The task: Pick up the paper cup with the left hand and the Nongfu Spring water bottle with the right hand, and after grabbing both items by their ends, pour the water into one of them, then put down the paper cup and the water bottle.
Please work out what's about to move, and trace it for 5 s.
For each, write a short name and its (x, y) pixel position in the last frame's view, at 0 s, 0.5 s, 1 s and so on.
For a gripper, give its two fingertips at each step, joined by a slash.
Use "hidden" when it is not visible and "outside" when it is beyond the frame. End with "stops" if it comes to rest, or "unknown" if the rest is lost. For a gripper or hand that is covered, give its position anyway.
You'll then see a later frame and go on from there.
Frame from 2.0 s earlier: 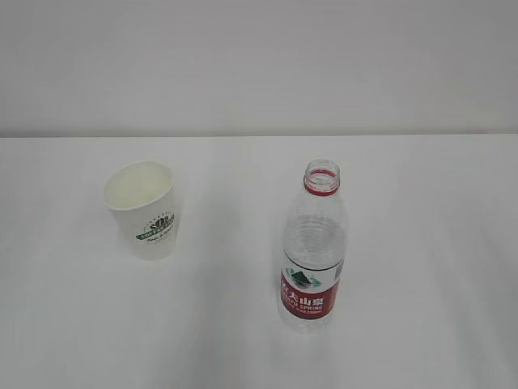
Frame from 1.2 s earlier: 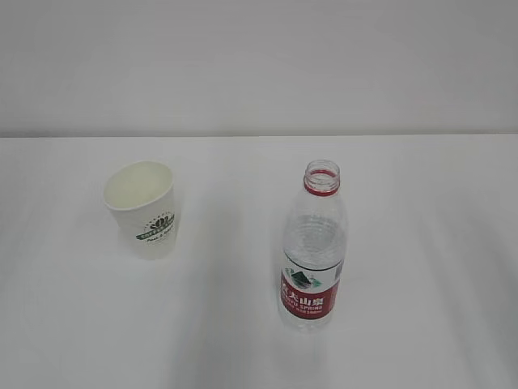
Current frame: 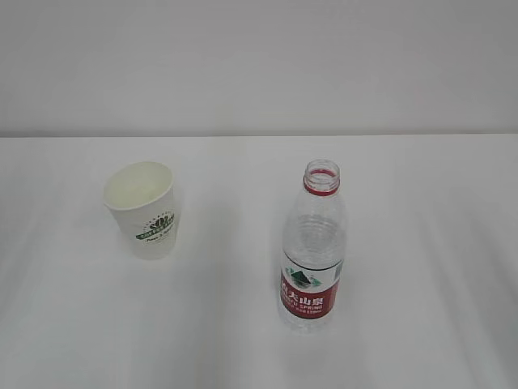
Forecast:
robot's left gripper: outside outside outside outside/(24, 237) outside/(22, 282) outside/(31, 288) (24, 256)/(58, 266) (24, 234)/(56, 243) (31, 244)/(63, 255) (48, 272)/(83, 292) (51, 273)/(94, 302)
robot's right gripper: outside outside (501, 174)/outside (476, 239)/outside (462, 288)/(501, 275) (436, 305)/(471, 287) (423, 294)/(456, 271) (412, 307)/(442, 279) (410, 321)/(439, 286) (405, 330)/(432, 290) (395, 338)/(427, 288)

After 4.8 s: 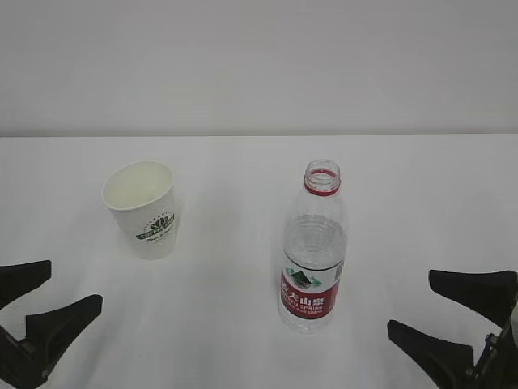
clear water bottle with red label: (313, 249) (313, 249) (313, 249) (313, 249) (313, 249) (313, 249) (313, 249) (313, 249) (308, 248) (303, 249) (301, 242)
robot's right gripper: (398, 338)/(430, 290) (392, 329)/(424, 280) (382, 340)/(410, 293) (368, 317)/(395, 272) (357, 321)/(379, 274) (350, 329)/(368, 280) (342, 315)/(359, 269) (326, 327)/(340, 279) (309, 310)/(325, 264) (290, 311)/(306, 259) (281, 297)/(299, 252)

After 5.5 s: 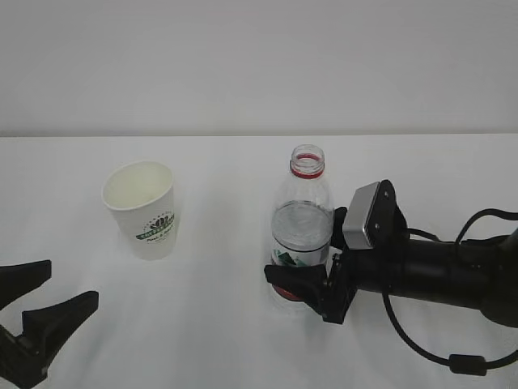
clear water bottle with red label: (302, 231) (303, 228) (305, 224) (307, 219) (316, 190) (325, 160) (378, 141) (422, 155) (445, 153) (456, 145) (454, 147)
robot's left gripper: (51, 273)/(90, 297) (47, 271)/(87, 294) (47, 271)/(87, 294) (47, 271)/(86, 293) (46, 270)/(86, 293) (46, 270)/(86, 293) (46, 270)/(86, 293) (46, 270)/(86, 292) (46, 270)/(85, 292) (40, 266)/(80, 286) (57, 249)/(101, 269)
robot's right gripper: (273, 277)/(291, 236) (275, 273)/(289, 240) (274, 270)/(289, 239) (278, 258)/(294, 228) (281, 231)/(299, 200) (290, 203)/(311, 171) (336, 174)/(359, 152) (383, 192)/(410, 175) (405, 180)/(437, 162) (411, 181)/(442, 162) (410, 182)/(441, 163)

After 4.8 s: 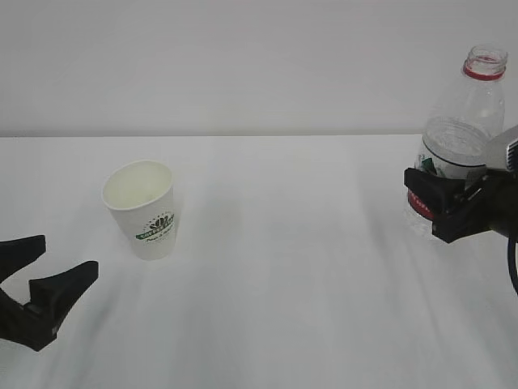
white paper cup with green logo: (143, 209) (143, 209) (143, 209) (142, 208) (143, 204) (149, 198) (157, 194) (165, 198) (168, 198) (159, 183) (149, 169)
clear water bottle with red label: (456, 146) (451, 148) (450, 150) (449, 151) (446, 153) (444, 154) (444, 154) (444, 154) (444, 155) (442, 157) (439, 160)
robot's left gripper: (46, 247)/(91, 268) (83, 233)/(124, 251) (96, 223)/(136, 241) (108, 212)/(146, 230) (118, 210)/(155, 226) (127, 200)/(163, 215) (135, 187)/(169, 202) (140, 189)/(168, 202) (156, 187)/(181, 204) (151, 172)/(177, 188) (130, 174)/(159, 183)
robot's right gripper: (410, 181)/(442, 162) (406, 185)/(437, 165) (405, 187)/(435, 166) (405, 187)/(435, 166) (402, 189)/(432, 168) (401, 191)/(430, 169) (401, 191)/(430, 169) (401, 191)/(430, 169) (401, 191)/(430, 169) (400, 191)/(429, 170) (396, 198)/(424, 176)

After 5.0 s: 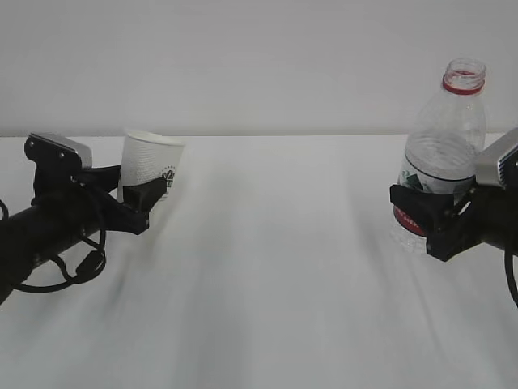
white paper cup with green logo: (149, 169) (140, 140) (129, 133) (125, 137) (117, 150) (117, 150) (117, 149) (118, 141) (124, 140) (121, 152) (118, 161)
clear water bottle with red label: (439, 160) (439, 163) (435, 175) (435, 176) (433, 178) stops
robot's left gripper: (130, 174)/(159, 183) (118, 141)/(148, 148) (112, 136)/(141, 140) (109, 147)/(138, 150) (105, 173)/(135, 177) (100, 172)/(139, 177) (101, 161)/(140, 166) (102, 140)/(142, 146) (111, 140)/(143, 145) (110, 152)/(142, 163) (119, 159)/(148, 176)
robot's right gripper: (396, 198)/(424, 176) (397, 201)/(425, 178) (395, 215)/(422, 191) (395, 215)/(422, 191) (393, 219)/(419, 194) (392, 219)/(418, 195) (392, 220)/(417, 195) (392, 220)/(417, 195) (392, 220)/(417, 195) (392, 220)/(417, 195) (388, 225)/(413, 200)

